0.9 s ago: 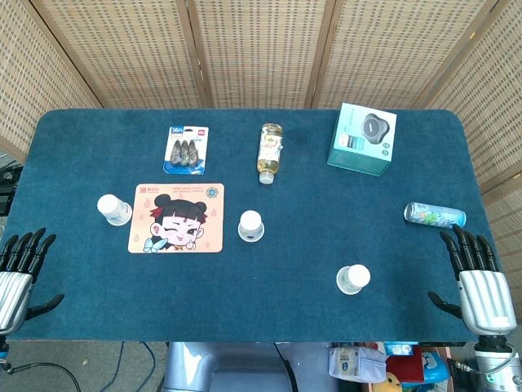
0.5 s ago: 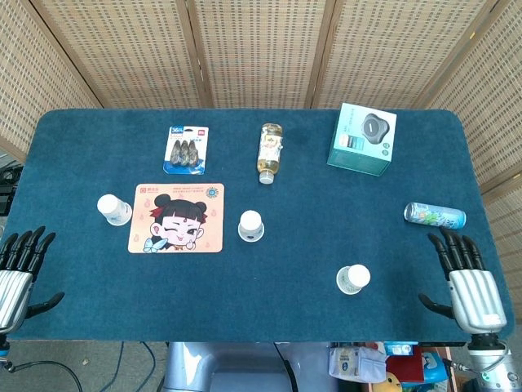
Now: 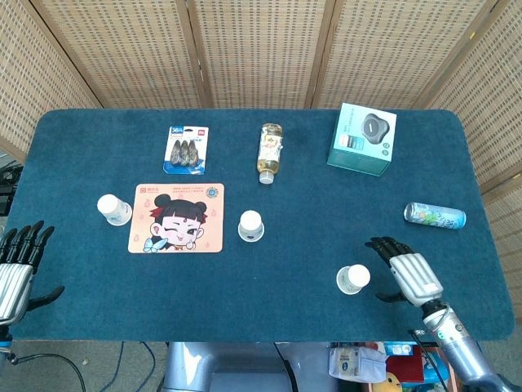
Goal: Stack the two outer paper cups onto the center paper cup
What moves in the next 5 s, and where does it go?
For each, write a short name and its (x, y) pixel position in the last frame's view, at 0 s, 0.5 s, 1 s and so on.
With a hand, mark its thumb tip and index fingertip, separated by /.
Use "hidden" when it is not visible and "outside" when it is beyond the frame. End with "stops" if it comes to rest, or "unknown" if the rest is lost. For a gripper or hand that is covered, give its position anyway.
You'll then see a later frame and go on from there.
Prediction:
white paper cup: (353, 279) (353, 279) (351, 278) (323, 254) (283, 231) (249, 224) (249, 220) (251, 224) stops
left robot hand: (64, 287)/(54, 227) (64, 286)/(54, 225) (62, 287)/(51, 225) (63, 285)/(53, 224) (61, 283)/(51, 221) (58, 280)/(46, 218) (56, 278)/(42, 216) (56, 278)/(43, 216) (66, 261)/(54, 200) (82, 241)/(77, 183) (97, 224)/(95, 172)
right robot hand: (376, 295)/(365, 243) (363, 297)/(350, 253) (352, 288)/(347, 263) (325, 266)/(318, 240) (285, 244)/(276, 217) (250, 236)/(240, 209) (246, 229)/(236, 203) (253, 235)/(231, 189) (308, 248)/(289, 196) (366, 265)/(359, 213) (389, 269)/(389, 216)

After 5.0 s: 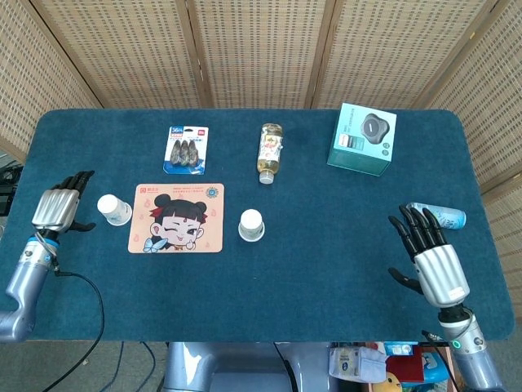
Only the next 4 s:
white paper cup: (115, 210) (116, 210) (128, 205) (169, 204) (232, 212) (247, 218) (249, 220) stops
left robot hand: (95, 225)/(94, 171) (112, 219)/(116, 183) (126, 214)/(128, 184) (164, 215)/(169, 188) (227, 222)/(238, 195) (242, 227)/(254, 198) (243, 228)/(262, 185) (221, 222)/(245, 170) (176, 212)/(199, 156)
right robot hand: (389, 269)/(389, 216) (391, 268)/(393, 215) (392, 266)/(395, 213) (394, 265)/(397, 212) (398, 264)/(402, 210) (400, 264)/(407, 209) stops

